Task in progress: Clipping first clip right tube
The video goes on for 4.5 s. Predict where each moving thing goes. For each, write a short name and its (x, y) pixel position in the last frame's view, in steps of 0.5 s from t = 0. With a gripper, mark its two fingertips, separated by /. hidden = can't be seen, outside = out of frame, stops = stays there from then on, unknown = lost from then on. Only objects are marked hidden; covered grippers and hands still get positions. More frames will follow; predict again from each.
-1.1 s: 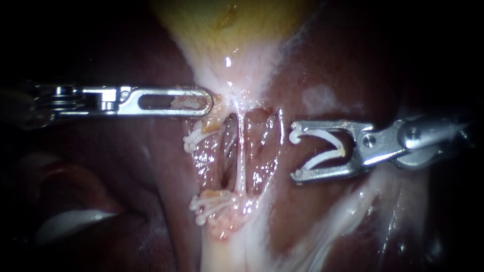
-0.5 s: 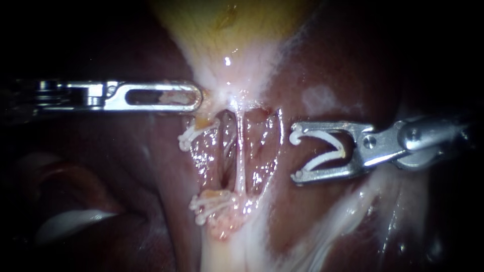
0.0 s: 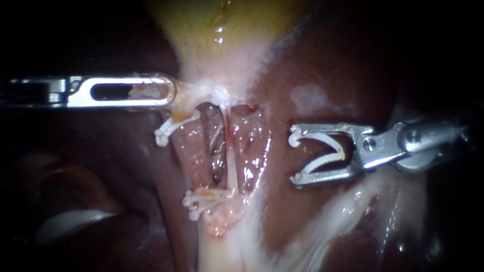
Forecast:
white surgical clip: (318, 156) (308, 159) (275, 161) (257, 167) (238, 172) (225, 184) (215, 196) stops
left gripper: (175, 92)/(173, 87) (169, 88)/(167, 84) (171, 92)/(169, 88) (169, 93)/(168, 88) (168, 94)/(167, 89) stops
right gripper: (290, 130)/(292, 182) (281, 131)/(282, 184) (253, 137)/(250, 184) (234, 146)/(232, 190) (215, 156)/(214, 196) (200, 168)/(202, 207) (189, 180)/(196, 219) (186, 180)/(192, 216) (186, 185)/(189, 213) (185, 189)/(187, 204)

